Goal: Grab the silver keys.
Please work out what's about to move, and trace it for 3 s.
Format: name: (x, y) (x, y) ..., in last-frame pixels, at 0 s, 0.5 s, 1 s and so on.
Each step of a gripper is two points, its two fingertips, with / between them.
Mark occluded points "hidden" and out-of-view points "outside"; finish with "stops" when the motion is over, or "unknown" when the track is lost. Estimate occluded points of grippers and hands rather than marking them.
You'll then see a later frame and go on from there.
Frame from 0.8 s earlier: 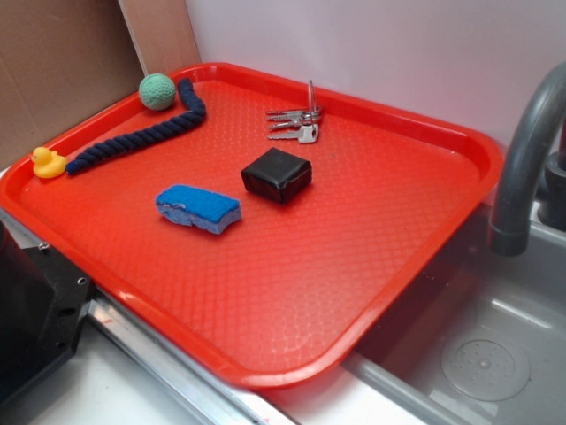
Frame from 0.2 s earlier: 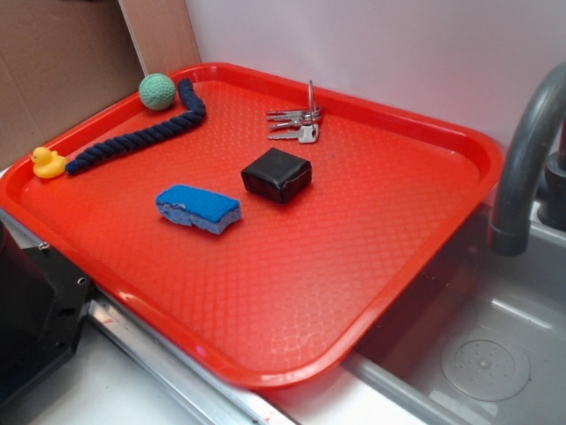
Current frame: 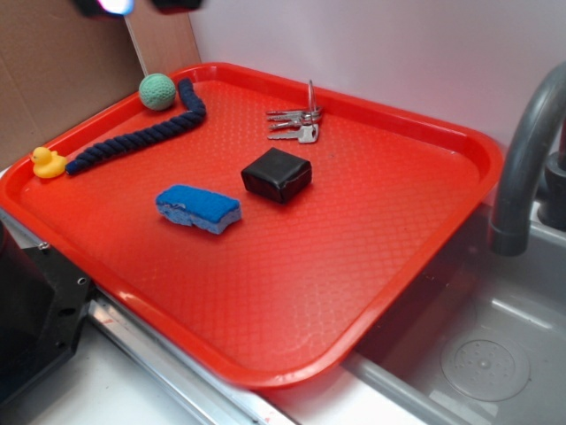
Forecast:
silver keys on a ring: (299, 120) (299, 120) (299, 120) (299, 120) (299, 120) (292, 124) (287, 100)
robot's right gripper: (127, 21)/(186, 15) (222, 52)/(285, 39) (237, 64)/(300, 55) (298, 105)/(359, 102) (301, 112)/(353, 115) (304, 121)/(324, 124) (257, 70)/(273, 71)

